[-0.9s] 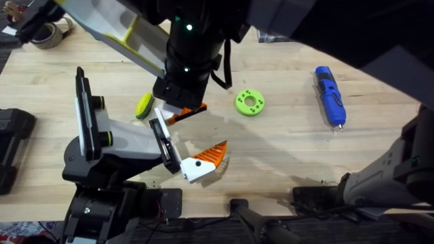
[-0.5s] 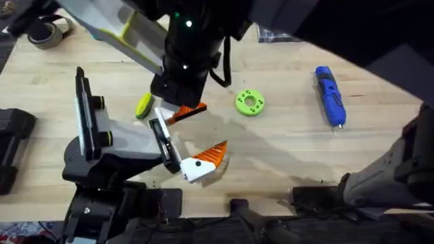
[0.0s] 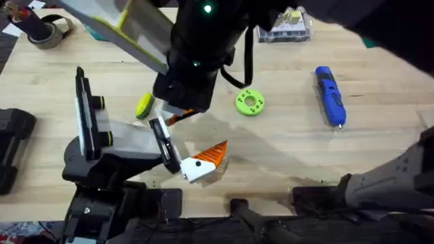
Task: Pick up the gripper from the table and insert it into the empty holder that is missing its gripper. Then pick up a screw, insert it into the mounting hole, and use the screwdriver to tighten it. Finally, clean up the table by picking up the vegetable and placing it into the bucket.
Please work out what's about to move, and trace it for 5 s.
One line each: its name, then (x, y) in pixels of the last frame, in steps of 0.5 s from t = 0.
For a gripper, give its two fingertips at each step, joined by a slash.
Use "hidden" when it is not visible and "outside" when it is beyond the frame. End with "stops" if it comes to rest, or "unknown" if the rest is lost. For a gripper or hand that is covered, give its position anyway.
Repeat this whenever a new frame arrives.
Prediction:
right gripper: (173, 112)/(189, 54) (173, 116)/(187, 59) (174, 118)/(186, 64) (175, 117)/(186, 63) (175, 117)/(185, 63) (170, 115)/(183, 62) (164, 108)/(180, 54) (157, 98)/(177, 41) (154, 95)/(175, 36) (157, 101)/(174, 43) (160, 107)/(174, 49)

